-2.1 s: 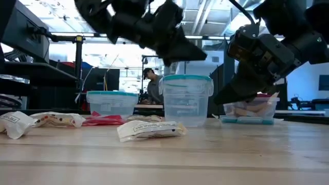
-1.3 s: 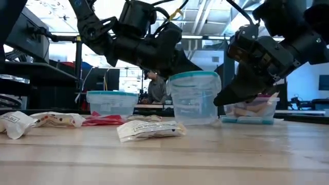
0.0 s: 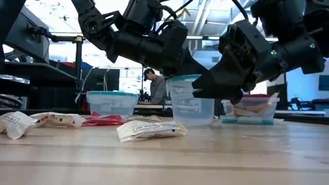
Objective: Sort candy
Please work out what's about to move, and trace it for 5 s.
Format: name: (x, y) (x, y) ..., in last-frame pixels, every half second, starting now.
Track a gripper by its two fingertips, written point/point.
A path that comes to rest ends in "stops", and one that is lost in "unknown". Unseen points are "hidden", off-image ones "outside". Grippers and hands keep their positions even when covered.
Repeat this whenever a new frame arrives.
tall clear container with teal lid: (192, 99) (195, 99) (192, 100) (191, 100) (194, 95) (190, 97) (191, 99) (196, 99) (200, 100) (197, 101) (197, 101)
left gripper: (212, 73)/(209, 77) (211, 72)/(208, 75) (206, 56)/(203, 59) (165, 80)/(162, 82) (169, 83)/(166, 86) (166, 76)/(162, 78) (174, 64)/(171, 67) (190, 48)/(187, 52) (201, 42)/(199, 46) (197, 65)/(194, 68) (203, 59)/(200, 63)
right gripper: (192, 84)/(193, 95) (194, 58)/(192, 67) (208, 33)/(205, 44) (204, 66)/(205, 72) (205, 66)/(207, 72) (206, 60)/(205, 68) (214, 55)/(212, 65) (228, 49)/(225, 62) (233, 50)/(232, 65) (213, 72)/(217, 82) (217, 71)/(220, 82)

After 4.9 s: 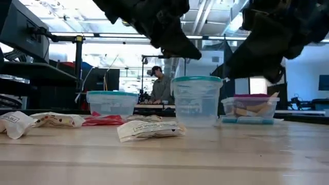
tall clear container with teal lid: (197, 101) (197, 100) (200, 100) (204, 100) (205, 99) (198, 100) (200, 100) (204, 100) (207, 100) (209, 100) (212, 99)
left gripper: (202, 55)/(199, 59) (209, 75)/(207, 78) (214, 74)/(211, 77) (217, 73)/(214, 77) (216, 69)/(213, 72) (200, 62)/(196, 66) (178, 82)/(174, 85) (172, 88)/(169, 91) (175, 84)/(171, 86) (184, 70)/(181, 73) (189, 51)/(186, 54)
right gripper: (224, 66)/(226, 77) (193, 90)/(196, 101) (193, 90)/(198, 100) (191, 92)/(196, 101) (190, 80)/(196, 89) (202, 75)/(206, 86) (208, 83)/(213, 92) (224, 87)/(229, 95) (234, 88)/(240, 96) (237, 92)/(242, 99) (251, 92)/(253, 98)

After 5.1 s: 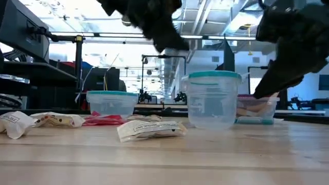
left gripper: (190, 47)/(187, 50) (223, 46)/(221, 51) (227, 71)/(224, 75) (234, 70)/(231, 73) (233, 68)/(230, 71) (237, 72)/(234, 75) (239, 72)/(236, 75) (240, 72)/(237, 76) (241, 73)/(238, 76) (240, 74)/(237, 77) (238, 75)/(235, 78)
right gripper: (254, 91)/(256, 98) (233, 90)/(232, 106) (219, 82)/(218, 99) (225, 83)/(221, 96) (222, 72)/(218, 81) (224, 41)/(219, 54) (241, 14)/(228, 33) (238, 47)/(229, 62) (235, 80)/(230, 90) (235, 87)/(231, 96) (237, 89)/(234, 97)

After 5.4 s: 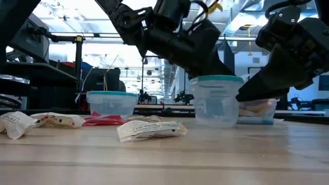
tall clear container with teal lid: (217, 100) (217, 100) (218, 100) (219, 99) (221, 101) (218, 100) (218, 100) (226, 100) (230, 100) (230, 100) (234, 100)
left gripper: (236, 76)/(233, 79) (237, 77)/(233, 79) (240, 76)/(236, 79) (240, 75)/(236, 78) (240, 74)/(236, 77) (232, 65)/(228, 68) (205, 77)/(200, 79) (198, 89)/(194, 91) (194, 88)/(190, 90) (219, 52)/(216, 57) (244, 64)/(240, 68)
right gripper: (239, 90)/(236, 98) (236, 93)/(236, 99) (232, 84)/(232, 93) (225, 68)/(223, 81) (235, 54)/(227, 67) (247, 81)/(242, 92) (235, 85)/(234, 97) (248, 106)/(249, 116) (270, 102)/(269, 110) (272, 102)/(273, 107) (270, 96)/(266, 110)

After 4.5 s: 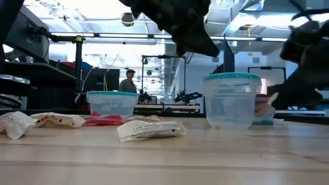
tall clear container with teal lid: (230, 100) (234, 100) (237, 99) (237, 98) (238, 96) (245, 99) (238, 99) (233, 99) (229, 99) (225, 99) (223, 98)
left gripper: (219, 52)/(216, 57) (244, 64)/(240, 68) (263, 74)/(259, 77) (260, 73)/(256, 76) (257, 72)/(253, 76) (271, 72)/(266, 76) (245, 36)/(242, 40) (231, 50)/(226, 56) (216, 64)/(210, 71) (211, 70)/(204, 76) (213, 70)/(206, 73)
right gripper: (272, 102)/(273, 107) (270, 96)/(266, 110) (265, 88)/(257, 108) (252, 70)/(244, 88) (240, 53)/(230, 67) (269, 3)/(250, 31) (275, 0)/(251, 16) (265, 36)/(252, 53) (255, 72)/(252, 91) (252, 89)/(254, 106) (253, 93)/(257, 107)

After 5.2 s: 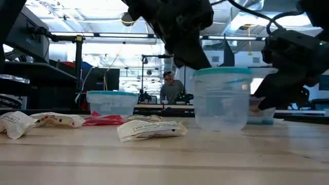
tall clear container with teal lid: (222, 98) (221, 93) (220, 89) (221, 92) (223, 95) (224, 98) (224, 98) (224, 98) (223, 96) (219, 93) (214, 91)
left gripper: (213, 70)/(206, 72) (200, 77)/(195, 80) (191, 80)/(187, 84) (198, 68)/(194, 73) (206, 57)/(202, 61) (214, 46)/(210, 50) (223, 42)/(220, 47) (237, 54)/(234, 58) (253, 66)/(248, 69) (260, 61)/(255, 66) (265, 58)/(261, 64)
right gripper: (254, 95)/(258, 107) (253, 87)/(253, 104) (254, 82)/(252, 102) (265, 92)/(263, 108) (277, 102)/(275, 114) (281, 110)/(281, 117) (261, 102)/(258, 111) (245, 89)/(235, 103) (235, 82)/(228, 97) (230, 80)/(226, 91) (226, 84)/(228, 89)

